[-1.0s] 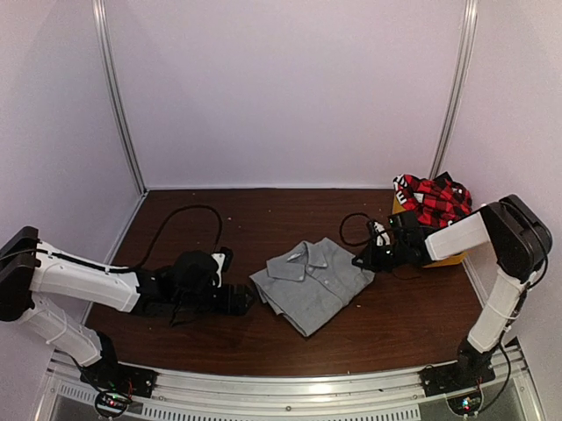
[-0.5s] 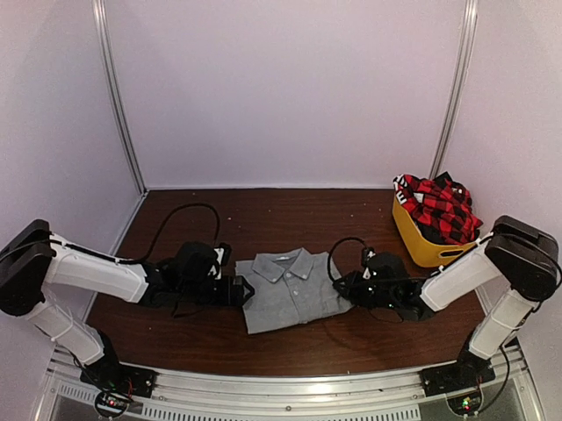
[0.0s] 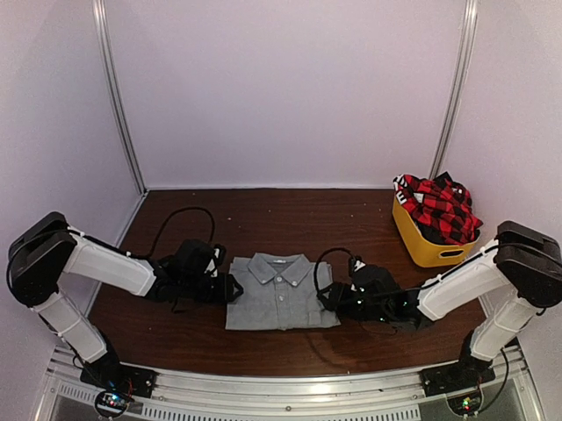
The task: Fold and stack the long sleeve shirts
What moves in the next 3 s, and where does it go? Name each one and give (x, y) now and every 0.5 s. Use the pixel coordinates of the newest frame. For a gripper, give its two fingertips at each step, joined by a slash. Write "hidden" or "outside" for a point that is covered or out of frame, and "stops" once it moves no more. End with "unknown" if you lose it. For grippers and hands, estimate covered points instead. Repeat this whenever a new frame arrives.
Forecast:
robot's left gripper: (230, 291)/(242, 290) (232, 284)/(244, 284) (195, 242)/(226, 244) (161, 204)/(195, 205) (146, 207)/(180, 209) stops
robot's right gripper: (319, 293)/(333, 300) (325, 285)/(343, 289) (349, 246)/(381, 248) (374, 200)/(408, 200) (387, 205)/(421, 204) stops

